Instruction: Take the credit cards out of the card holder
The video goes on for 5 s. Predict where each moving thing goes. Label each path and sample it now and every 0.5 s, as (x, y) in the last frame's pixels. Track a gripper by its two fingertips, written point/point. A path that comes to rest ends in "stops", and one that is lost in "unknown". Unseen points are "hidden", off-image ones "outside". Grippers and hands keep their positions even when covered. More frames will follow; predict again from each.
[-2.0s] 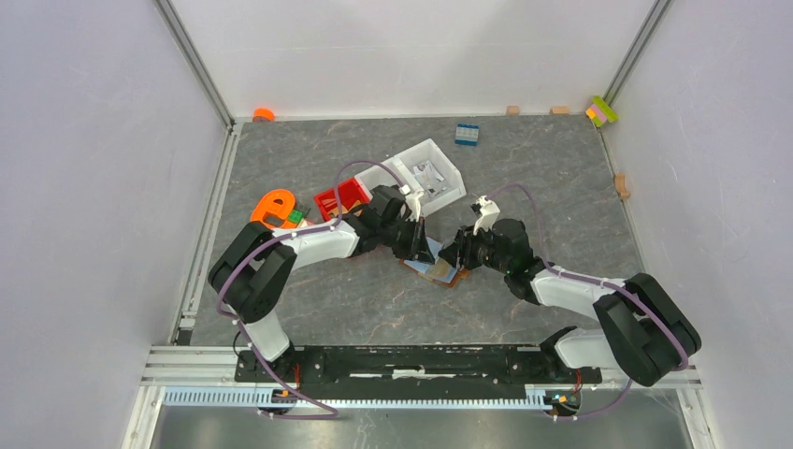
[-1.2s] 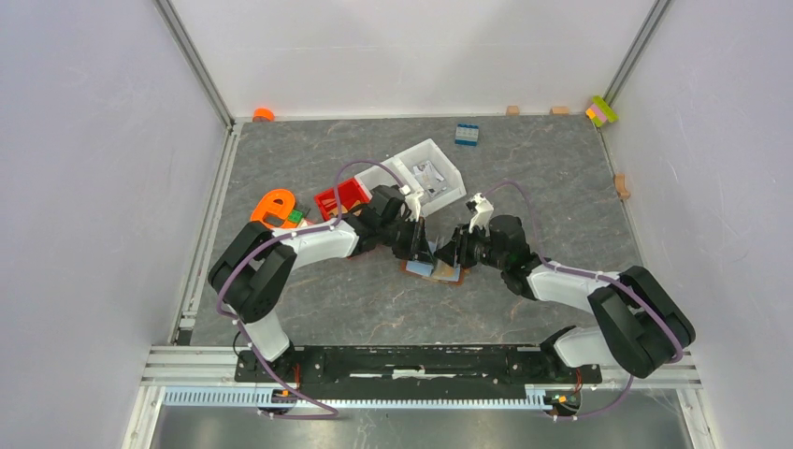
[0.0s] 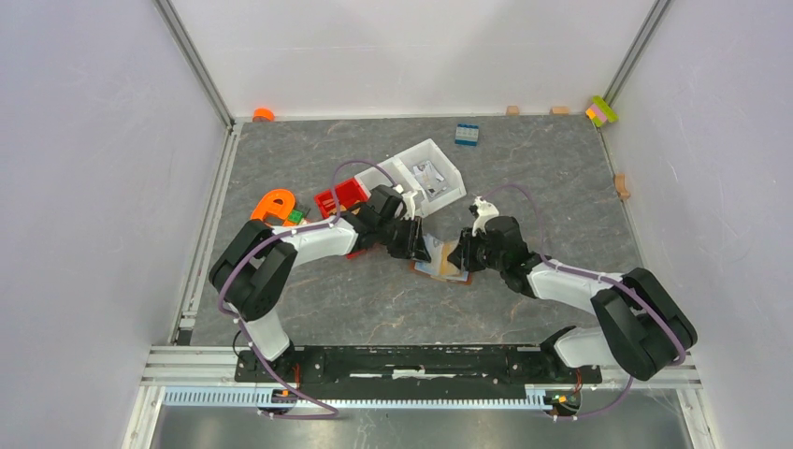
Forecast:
brown card holder: (442, 264) (444, 263) (443, 262) (444, 262) (446, 257) (447, 247) (447, 241) stops
gold credit card: (451, 260) (451, 259) (451, 258) (452, 258) (455, 255) (459, 244) (460, 236) (462, 234) stops
robot's left gripper: (425, 259)/(429, 260) (434, 264)/(440, 265) (407, 251)/(419, 251) (413, 262)/(429, 262) (426, 261)/(426, 261) (429, 250)/(429, 250) stops
robot's right gripper: (450, 257)/(454, 256) (449, 256)/(449, 256) (449, 255)/(449, 255) (450, 255)/(450, 255) (456, 243)/(467, 241) (451, 240)/(453, 239) (446, 240)/(451, 236) (446, 244)/(447, 242) stops

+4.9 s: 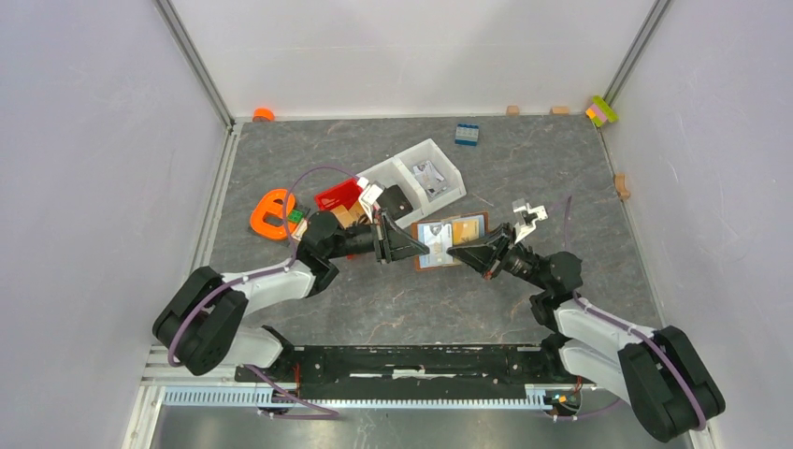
brown card holder: (451, 241) (450, 241) (449, 241) (440, 239) (410, 225) (379, 207) (377, 209) (382, 212) (392, 216) (407, 222) (422, 229)
silver credit card: (436, 243) (438, 242) (441, 241) (447, 239) (451, 224) (446, 189) (438, 169) (433, 174) stops
gold credit card: (466, 238) (466, 238) (465, 239) (455, 238) (420, 222) (389, 201) (386, 203) (391, 207) (402, 212) (418, 217) (436, 226)
robot's left gripper: (428, 247)/(428, 247) (427, 245)/(427, 245) (429, 249)/(429, 249) (417, 239)/(417, 239) (397, 237)/(397, 237) (364, 222)/(364, 222) (364, 222)/(364, 222) (368, 225)/(368, 225) (371, 226)/(371, 226) (387, 232)/(387, 232) (405, 238)/(405, 238)
robot's right gripper: (449, 247)/(449, 247) (451, 246)/(451, 246) (450, 249)/(450, 248) (456, 241)/(456, 241) (460, 235)/(460, 235) (455, 189)/(455, 189) (439, 173)/(439, 173) (425, 180)/(431, 178) (418, 179)/(434, 173) (451, 234)/(482, 224) (445, 241)/(470, 224)

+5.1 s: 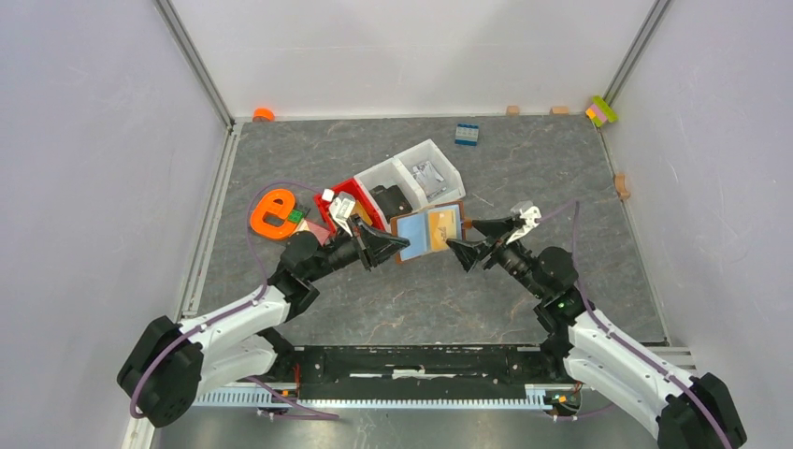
brown card holder: (428, 232) (429, 234) (432, 237) (426, 245) (418, 260) (419, 264) (419, 262) (424, 258) (426, 248) stops
gold credit card: (441, 229) (444, 233) (445, 236) (438, 242) (429, 256) (430, 259) (429, 258) (431, 253) (435, 244) stops
robot's left gripper: (408, 240)/(408, 240) (409, 240)/(409, 240) (386, 228)/(400, 229) (411, 240)/(417, 242) (422, 253)/(427, 254) (419, 263)/(419, 263) (418, 266)/(418, 266) (416, 263)/(416, 263) (423, 248)/(426, 249) stops
robot's right gripper: (448, 239)/(470, 222) (448, 239)/(450, 237) (448, 242)/(449, 242) (444, 247)/(445, 247) (434, 261)/(436, 260) (435, 261)/(440, 259) (434, 261)/(438, 260) (440, 255)/(440, 255) (447, 247)/(447, 247) stops

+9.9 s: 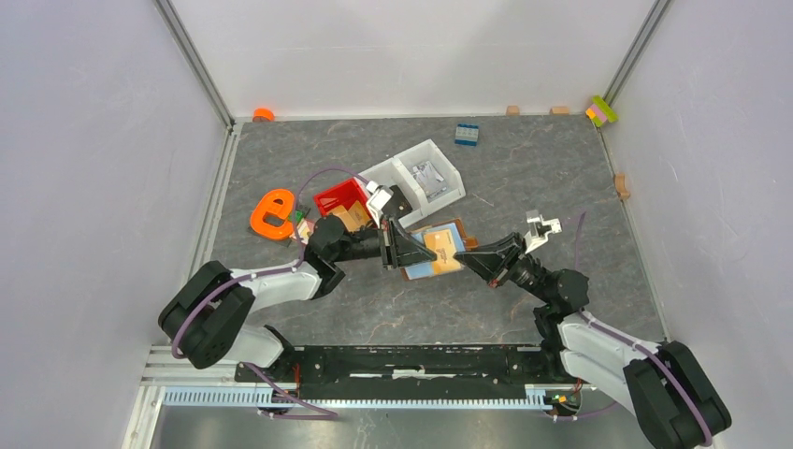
brown card holder: (435, 249) (440, 246) (452, 232) (462, 236) (462, 236) (462, 237) (463, 237) (461, 239) (450, 236) (445, 238) (443, 239)
gold credit card: (441, 251) (441, 248) (435, 244) (412, 232) (371, 217) (356, 220) (354, 224) (353, 224) hidden (351, 217) (350, 216)
robot's left gripper: (436, 254)/(436, 254) (435, 253)/(435, 253) (430, 249)/(430, 249) (409, 239)/(409, 239) (363, 219)/(363, 219) (351, 204)/(351, 204) (344, 217)/(353, 214) (341, 208)/(360, 203) (387, 235)/(410, 237) (422, 240)/(432, 248) (421, 237)/(431, 252)
robot's right gripper: (456, 251)/(456, 251) (463, 246)/(463, 246) (475, 235)/(475, 235) (480, 238)/(480, 238) (481, 239)/(481, 239) (481, 240)/(481, 240) (481, 240)/(481, 240) (480, 242)/(480, 242) (472, 239)/(472, 239) stops

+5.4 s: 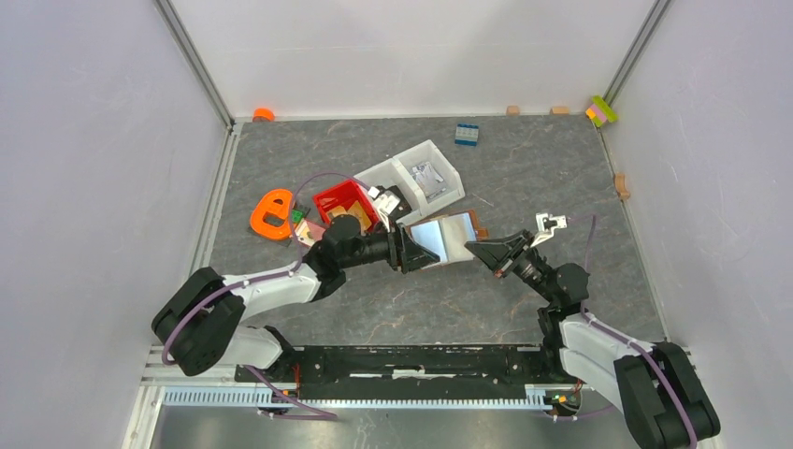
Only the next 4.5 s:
brown card holder: (442, 239) (439, 242) (438, 243) (437, 244) (435, 247) (432, 251) stops
robot's left gripper: (430, 249)/(438, 256) (428, 249)/(428, 249) (429, 250)/(429, 250) (430, 251)/(430, 251) (430, 252)/(433, 254) (427, 247)/(437, 253) (425, 249)/(425, 249) (414, 242)/(430, 247) stops
robot's right gripper: (467, 241)/(467, 241) (466, 243)/(468, 242) (463, 243)/(466, 241) (458, 244)/(460, 242) (443, 251)/(445, 249) (436, 256)/(437, 255) (438, 253)/(442, 249) (447, 248)/(448, 247) stops

